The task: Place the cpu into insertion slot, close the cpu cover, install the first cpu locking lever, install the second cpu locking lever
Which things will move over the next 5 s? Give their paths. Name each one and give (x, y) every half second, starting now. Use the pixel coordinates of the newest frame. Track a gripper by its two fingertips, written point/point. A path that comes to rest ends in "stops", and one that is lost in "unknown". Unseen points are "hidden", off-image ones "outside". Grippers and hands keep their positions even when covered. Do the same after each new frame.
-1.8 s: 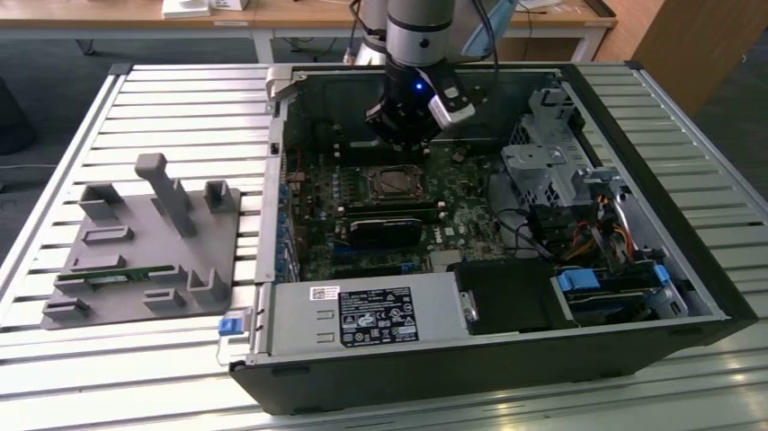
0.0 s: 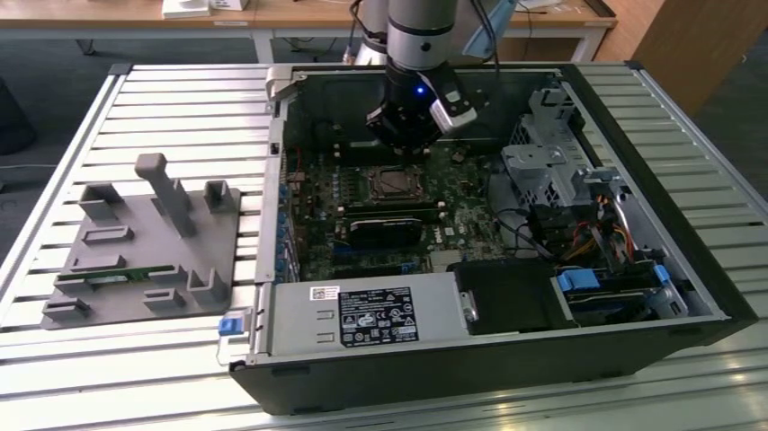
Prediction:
gripper: (405, 172)/(404, 172) (405, 167)/(405, 167) (406, 164)/(406, 164) (407, 169)/(407, 169) (409, 176)/(409, 176) (410, 183)/(410, 183) (411, 185)/(410, 185) (412, 188)/(411, 188) (412, 193)/(411, 193) (406, 196)/(406, 196) (400, 200)/(400, 200)

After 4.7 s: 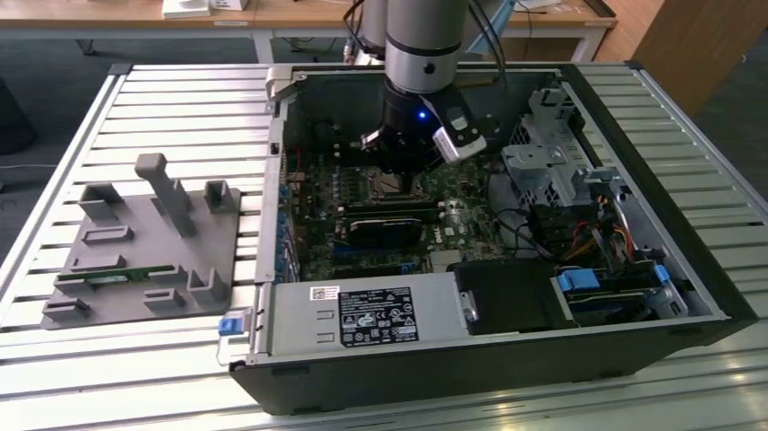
metal CPU locking lever: (410, 188) (408, 189) (405, 190) (402, 190) (400, 191) (397, 192) (396, 193) stops
gripper: (405, 198)/(405, 198) (396, 200)/(396, 200) (392, 202)/(391, 202) (391, 201)/(391, 201) (388, 204)/(388, 204) (384, 205)/(383, 205) (382, 207)/(382, 207) (381, 208)/(381, 208) (380, 211)/(380, 211) stops

